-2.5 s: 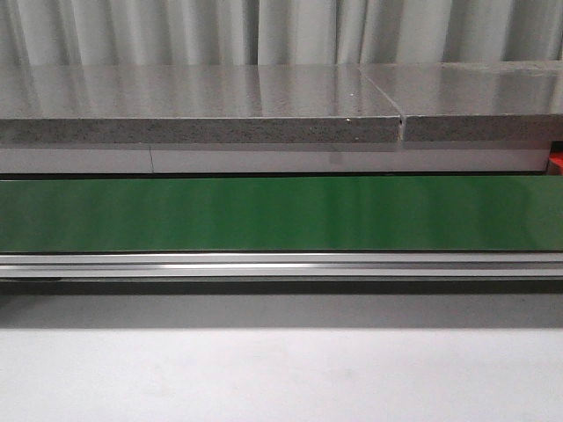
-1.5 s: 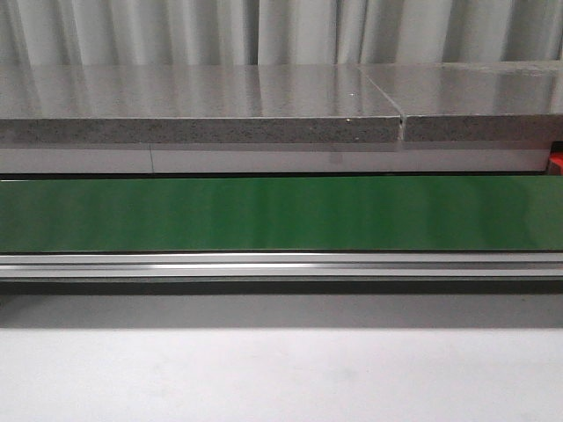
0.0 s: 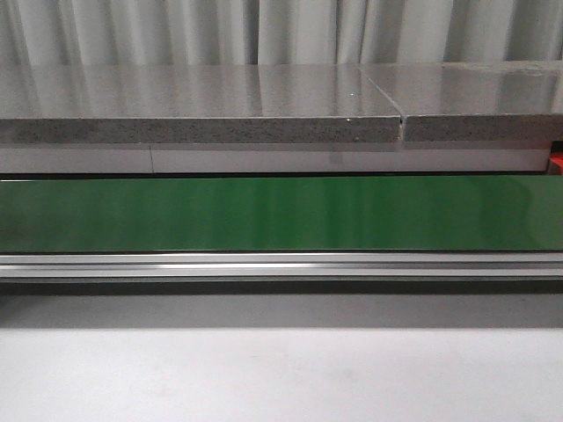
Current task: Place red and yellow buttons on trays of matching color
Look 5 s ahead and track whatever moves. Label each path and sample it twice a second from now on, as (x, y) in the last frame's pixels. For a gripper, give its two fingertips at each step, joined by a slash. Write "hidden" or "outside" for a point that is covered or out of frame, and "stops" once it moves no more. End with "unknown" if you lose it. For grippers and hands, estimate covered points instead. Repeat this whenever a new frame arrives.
red mushroom push button: hidden hidden hidden (1, 199) (17, 190) (34, 181) (63, 179) (92, 179) (125, 179) (157, 178) (190, 178)

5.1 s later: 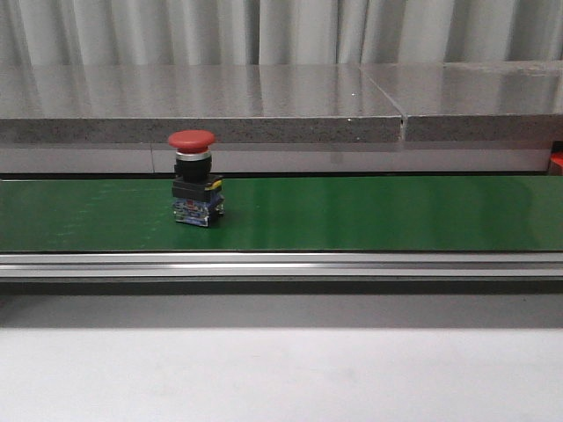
red mushroom push button: (196, 178) (226, 178) (259, 178) (292, 178) (324, 177) (357, 177) (390, 177) (425, 177) (457, 176) (490, 176) (524, 176)
yellow mushroom push button: hidden hidden hidden hidden hidden hidden (8, 179) (37, 178) (66, 178) (97, 177) (129, 177)

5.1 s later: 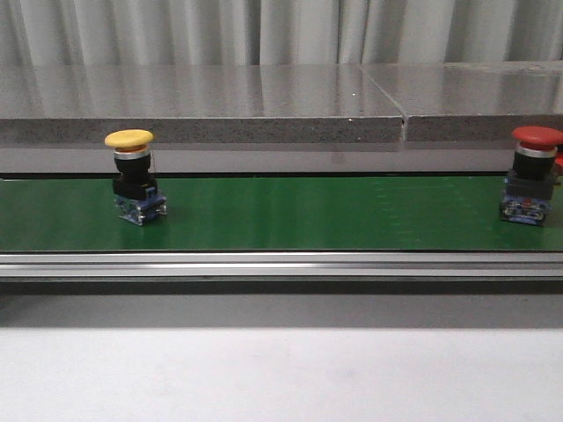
red mushroom push button: (531, 176) (560, 175) (561, 174) hidden hidden hidden hidden hidden hidden hidden hidden
yellow mushroom push button: (135, 177) (165, 177) (198, 177) (229, 176) (261, 176) (292, 176) (324, 176) (357, 175) (390, 175) (423, 175) (456, 175)
robot's right gripper: outside (553, 132)/outside (554, 157)/outside outside outside outside outside outside outside (501, 134)/(561, 129) (439, 153)/(492, 150)

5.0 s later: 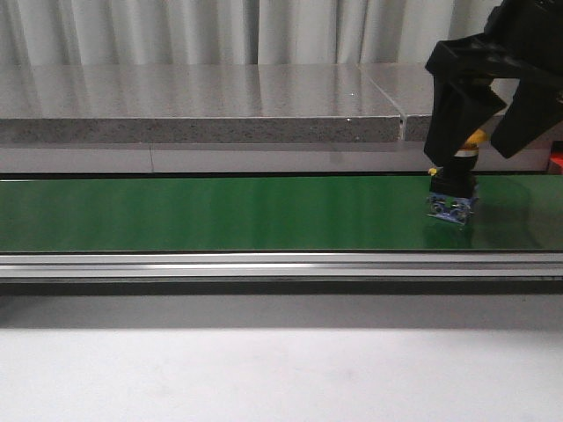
robot's right gripper: (439, 153)/(492, 150) (441, 164)/(472, 162) (478, 90)/(511, 91) outside outside outside outside outside outside outside outside

